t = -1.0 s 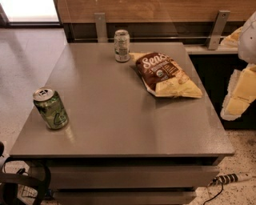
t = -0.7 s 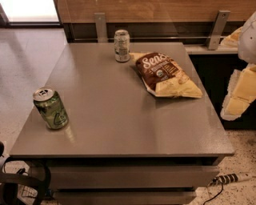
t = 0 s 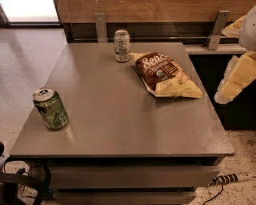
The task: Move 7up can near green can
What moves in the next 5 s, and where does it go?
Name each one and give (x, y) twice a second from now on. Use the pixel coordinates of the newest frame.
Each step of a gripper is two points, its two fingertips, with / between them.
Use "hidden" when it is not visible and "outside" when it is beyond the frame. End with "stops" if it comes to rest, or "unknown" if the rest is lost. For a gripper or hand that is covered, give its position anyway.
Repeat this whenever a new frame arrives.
robot gripper with yellow fingers: (219, 100)/(223, 32) (192, 79)/(209, 22) (158, 49)/(188, 4) (141, 39)/(176, 2) (138, 40)/(172, 4) (129, 40)/(160, 13) (121, 42)/(151, 18) (114, 44)/(142, 24) (109, 48)/(133, 34) (110, 44)/(123, 36) (110, 45)/(122, 37)

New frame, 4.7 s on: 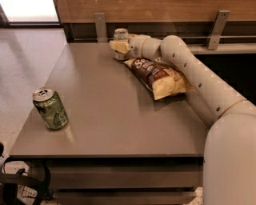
silver 7up can: (121, 44) (120, 45) (120, 45) (122, 38) (123, 37) (124, 39) (124, 41) (119, 60) (112, 80) (100, 88) (86, 92)
robot gripper with yellow fingers: (110, 44)/(122, 36) (110, 45)/(121, 37) (110, 45)/(121, 37) (112, 37)/(123, 29) (112, 36)/(124, 27) (111, 39)/(125, 28) (110, 41)/(125, 29) (105, 62)/(120, 47) (97, 84)/(112, 66) (86, 93)/(99, 73) (73, 98)/(83, 76)

